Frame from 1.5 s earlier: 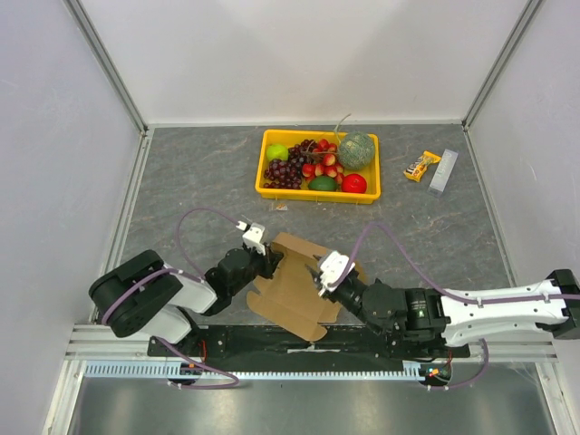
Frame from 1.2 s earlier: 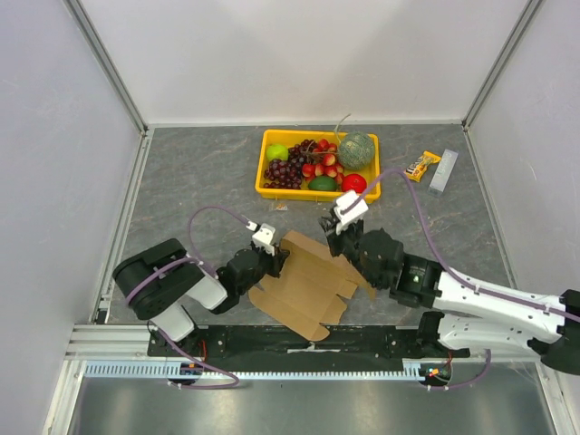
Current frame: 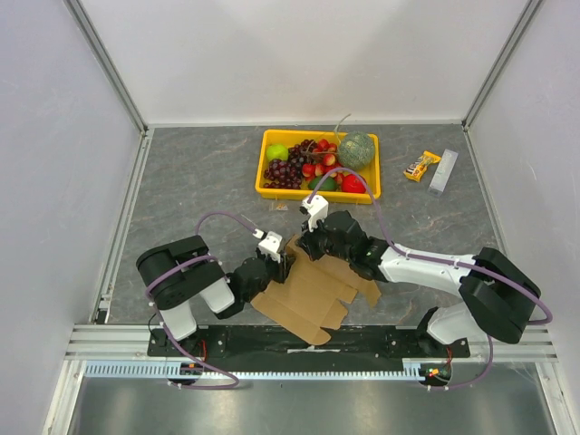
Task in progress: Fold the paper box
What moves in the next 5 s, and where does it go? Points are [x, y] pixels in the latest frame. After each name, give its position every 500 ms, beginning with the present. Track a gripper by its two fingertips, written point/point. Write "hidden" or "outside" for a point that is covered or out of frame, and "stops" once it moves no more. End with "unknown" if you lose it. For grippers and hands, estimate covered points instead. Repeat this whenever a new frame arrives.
robot's left gripper: [289, 253]/[295, 256] [283, 257]/[294, 263] [275, 260]/[291, 267] [267, 255]/[284, 262] [267, 263]/[278, 267] [269, 262]/[277, 265] [269, 262]/[277, 264] [271, 262]/[278, 264] [271, 261]/[279, 263] [271, 253]/[278, 255] [282, 227]/[291, 230]
robot's right gripper: [297, 242]/[297, 242] [296, 244]/[296, 244] [301, 244]/[301, 244] [302, 235]/[302, 235] [294, 233]/[294, 233] [287, 231]/[287, 231] [283, 244]/[283, 244] [280, 248]/[280, 248] [283, 247]/[288, 240] [313, 232]/[322, 226] [359, 263]/[372, 261]

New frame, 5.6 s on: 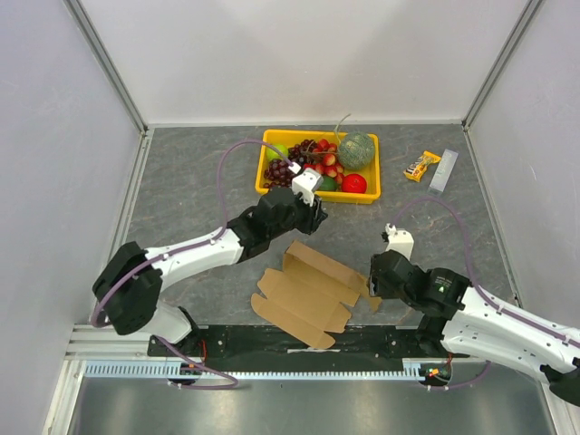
brown cardboard box blank: [312, 294] [311, 294] [310, 293] [307, 291] [303, 283] [301, 278] [300, 277] [300, 276] [300, 276] [299, 277] [295, 278]
robot's left gripper: [319, 209]/[326, 214] [328, 225]/[332, 228] [329, 228]/[331, 231] [315, 234]/[316, 235] [303, 219]/[305, 220] [298, 236]/[299, 237] [294, 241]/[295, 241] [292, 247]/[292, 247] stops
robot's right gripper: [369, 283]/[382, 282] [366, 290]/[373, 289] [370, 292]/[370, 292] [368, 272]/[368, 272] [352, 246]/[352, 246] [344, 236]/[344, 236] [342, 233]/[349, 230] [336, 225]/[336, 225] [333, 237]/[333, 237] [327, 239]/[327, 239] [322, 241]/[322, 241]

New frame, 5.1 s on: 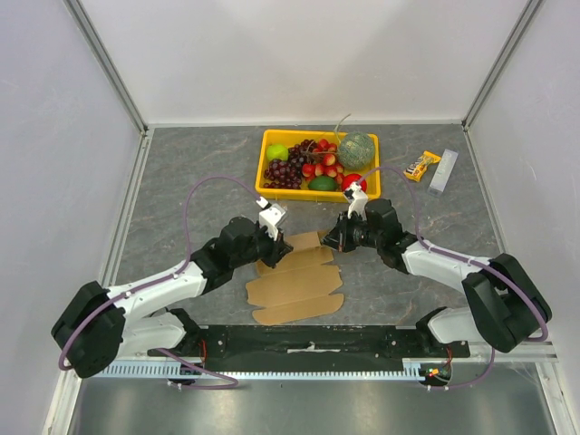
robot's right gripper: [321, 241]/[321, 241] [331, 244]/[331, 244] [342, 244]/[342, 244] [336, 242]/[336, 242] [329, 244]/[329, 244] [319, 242]/[319, 242] [313, 249]/[313, 249] [330, 228]/[338, 224] [341, 223]/[354, 212] [338, 226]/[346, 217] [336, 225]/[336, 224]

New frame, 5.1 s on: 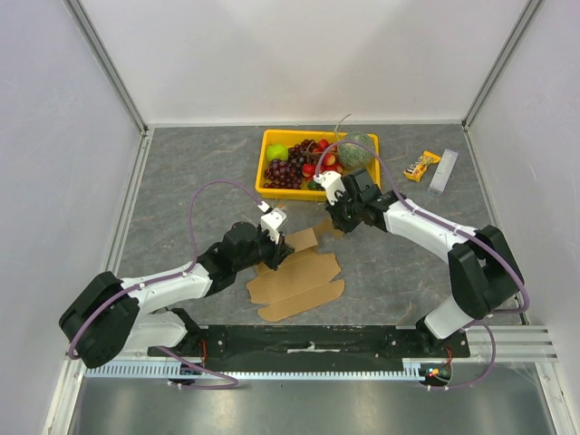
brown cardboard box blank: [295, 272] [293, 267] [291, 262] [291, 262] [291, 261] [285, 261] [281, 262] stops
robot's left gripper: [293, 248]/[293, 248] [292, 250]/[292, 250] [291, 248]/[291, 248] [272, 223]/[278, 227] [261, 234]/[268, 236] [259, 234]/[265, 236] [259, 235]/[265, 238] [260, 235]/[266, 237] [265, 232]/[269, 233] [281, 245]/[284, 247] [300, 264]/[303, 266]
robot's right gripper: [335, 225]/[335, 225] [330, 228]/[330, 228] [332, 228]/[332, 228] [336, 223]/[336, 223] [336, 226]/[336, 226] [323, 227]/[323, 227] [320, 231]/[324, 228] [324, 230]/[332, 224] [326, 221]/[335, 214] [323, 217]/[329, 211] [323, 222]/[327, 218]

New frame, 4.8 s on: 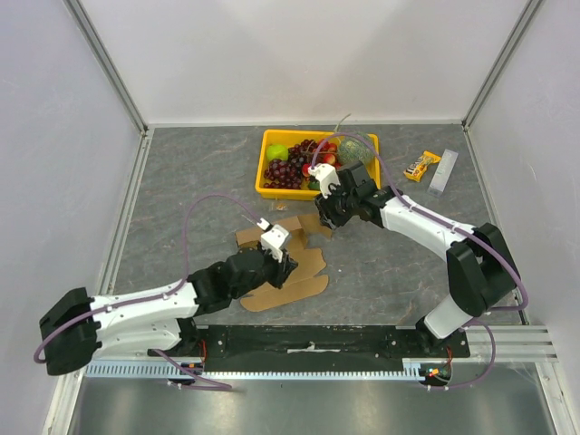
brown cardboard box blank: [281, 263] [281, 263] [281, 263] [282, 264] [282, 264] [278, 264] [277, 266] [280, 267] [286, 267] [293, 268] [293, 270]
robot's left gripper: [294, 260]/[297, 262] [308, 259]/[310, 261] [316, 258]/[318, 259] [316, 257]/[317, 257] [317, 257]/[317, 257] [317, 253]/[317, 253] [306, 263]/[306, 263] [304, 267]/[304, 267] [316, 261]/[316, 261] stops
robot's right gripper: [322, 222]/[327, 216] [326, 223]/[326, 223] [326, 224]/[326, 224] [325, 231]/[325, 231] [323, 238]/[323, 238] [322, 245]/[322, 245] [324, 244]/[324, 244] [327, 237]/[327, 237] [324, 240]/[324, 240] [327, 243]/[327, 243] [327, 244]/[327, 244]

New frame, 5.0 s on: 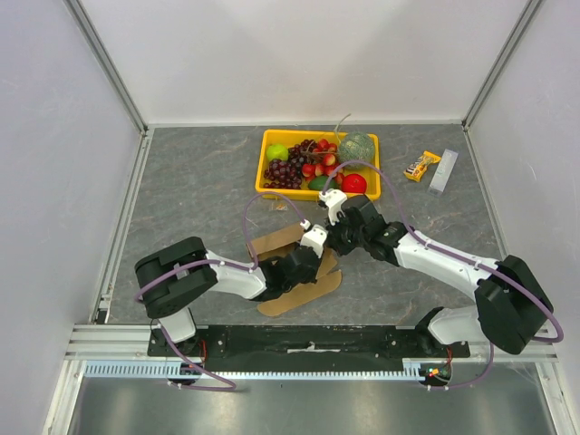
brown cardboard box blank: [295, 268] [282, 284] [283, 285] [284, 283] [297, 265] [297, 262] [296, 263] [292, 264] stops
robot's left gripper: [319, 261]/[319, 261] [312, 273]/[312, 273] [315, 260]/[316, 260] [310, 261]/[310, 261] [304, 274]/[304, 274] [315, 260]/[315, 260] [325, 258]/[325, 258] [314, 263]/[314, 263] [321, 262]/[321, 262] stops
robot's right gripper: [328, 244]/[328, 244] [321, 246]/[321, 246] [324, 249]/[324, 249] [325, 238]/[325, 238] [331, 221]/[331, 221] [328, 223]/[328, 223] [332, 225]/[332, 225] [328, 231]/[328, 231] stops

